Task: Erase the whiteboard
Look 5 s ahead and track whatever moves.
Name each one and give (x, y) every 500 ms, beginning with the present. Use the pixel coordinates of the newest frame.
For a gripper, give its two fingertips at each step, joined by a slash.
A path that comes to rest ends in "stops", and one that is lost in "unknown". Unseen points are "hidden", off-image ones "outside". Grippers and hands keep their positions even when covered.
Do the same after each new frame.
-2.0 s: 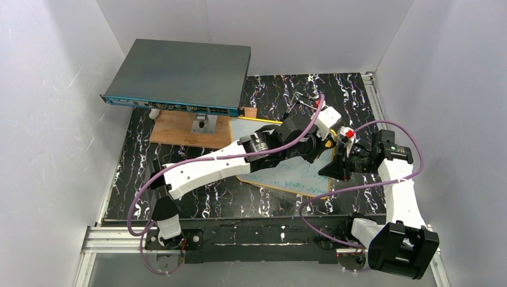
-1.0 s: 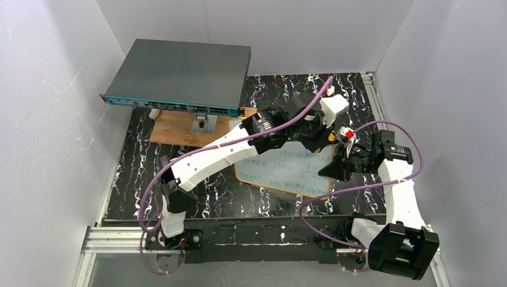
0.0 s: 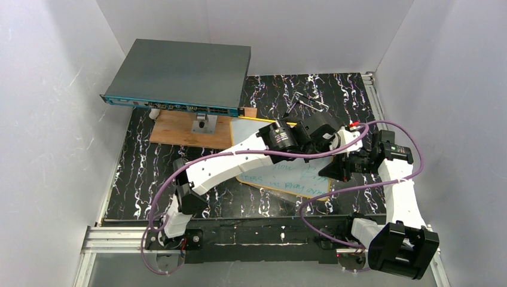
yellow and black eraser: (330, 146) (332, 147) (312, 138) (311, 133) (329, 144) (327, 134) (328, 138) stops
robot's left gripper: (318, 145)/(319, 148) (321, 143)/(322, 146) (309, 143)/(311, 146) (311, 136)/(313, 137) (329, 148)/(332, 149) (324, 133)/(327, 134) (330, 147)/(333, 147) (330, 142)/(333, 143) (330, 136)/(332, 137) (329, 138)/(332, 139) (328, 147)/(330, 148)

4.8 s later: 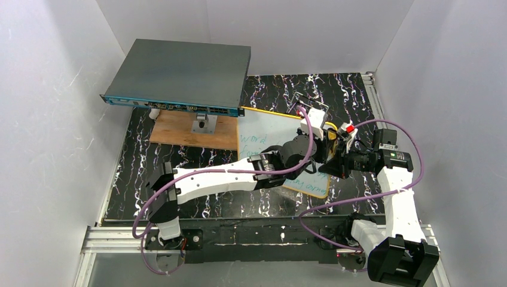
yellow and black eraser: (331, 136) (332, 142) (332, 146) (333, 145) (326, 146) (301, 154) (256, 142) (236, 138) (242, 140) (239, 140) (238, 143)
robot's left gripper: (329, 139)/(331, 140) (328, 150)/(330, 151) (328, 147)/(330, 149) (330, 137)/(332, 138) (322, 153)/(324, 155) (293, 157)/(295, 158) (247, 142)/(249, 143) (233, 141)/(235, 142) (247, 141)/(249, 142) (232, 142)/(234, 142) (245, 146)/(246, 147)

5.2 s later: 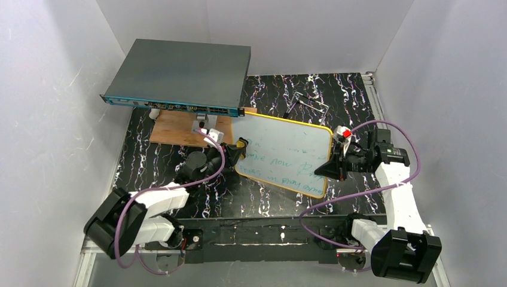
yellow-framed whiteboard: (281, 155) (276, 157) (275, 159) (273, 163) (273, 161) stops
yellow and black eraser: (242, 146) (230, 147) (234, 144) (231, 138) (234, 155) (241, 153) (226, 149) (235, 150) (228, 147) (250, 150) (230, 141)
robot's left gripper: (242, 147)/(243, 148) (227, 146)/(229, 147) (237, 153)/(239, 155) (233, 149)/(235, 150) (236, 155)/(238, 156) (239, 154)/(241, 155) (227, 150)/(229, 151) (245, 152)/(247, 153) (230, 148)/(232, 149) (249, 150)/(251, 151) (233, 143)/(235, 143)

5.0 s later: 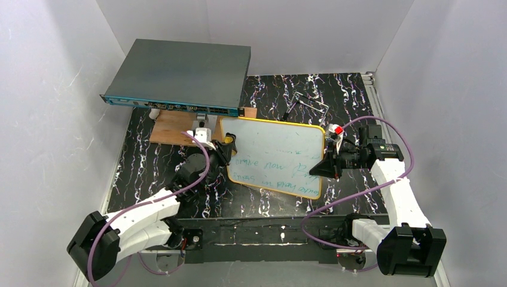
yellow and black eraser: (230, 141) (253, 146) (242, 141) (264, 147) (247, 142) (270, 150) (257, 150) (257, 151) (269, 159) (257, 155) (246, 151)
robot's left gripper: (230, 143)/(232, 143) (254, 148)/(256, 149) (240, 141)/(242, 142) (266, 149)/(268, 150) (246, 143)/(248, 144) (270, 152)/(272, 154) (252, 149)/(254, 150) (267, 158)/(269, 160) (262, 159)/(264, 160) (252, 156)/(253, 156) (267, 162)/(269, 163)

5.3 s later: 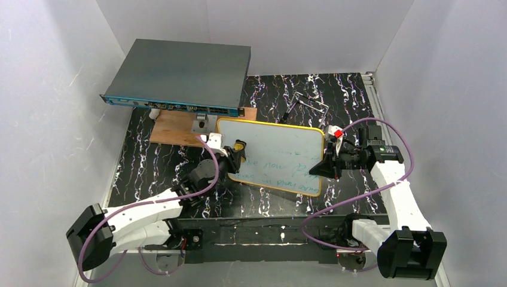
yellow and black eraser: (239, 148) (264, 153) (277, 152) (278, 148) (270, 145) (309, 155) (301, 153) (297, 151) (307, 156) (309, 159) (312, 158)
robot's left gripper: (240, 149)/(243, 150) (280, 159)/(282, 160) (266, 151)/(268, 151) (291, 154)/(293, 156) (271, 146)/(273, 147) (312, 159)/(314, 160) (293, 152)/(295, 153) (310, 155)/(312, 157) (311, 158)/(313, 160) (303, 162)/(304, 164) (312, 149)/(313, 152)

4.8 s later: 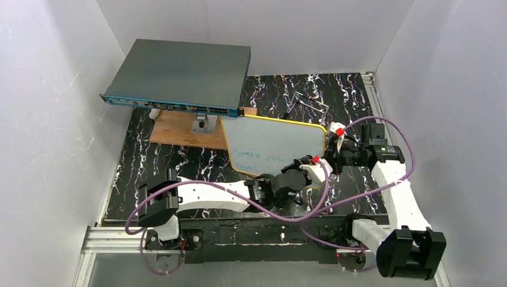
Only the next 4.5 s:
yellow-framed whiteboard: (275, 151) (274, 153) (271, 160) (270, 162) (270, 162) (269, 163) (269, 164) (269, 164) (270, 163) (274, 159)
yellow and black eraser: (310, 162) (315, 151) (318, 143) (318, 153) (319, 155) (302, 168) (285, 181) (247, 169) (227, 167) (236, 165)
robot's left gripper: (304, 160)/(306, 162) (315, 141)/(317, 143) (316, 146)/(318, 148) (319, 157)/(321, 159) (317, 155)/(320, 157) (318, 163)/(320, 164) (311, 170)/(313, 172) (275, 187)/(276, 189) (237, 170)/(239, 171) (225, 168)/(227, 168)
robot's right gripper: (311, 166)/(311, 165) (311, 168)/(311, 167) (310, 173)/(310, 172) stops

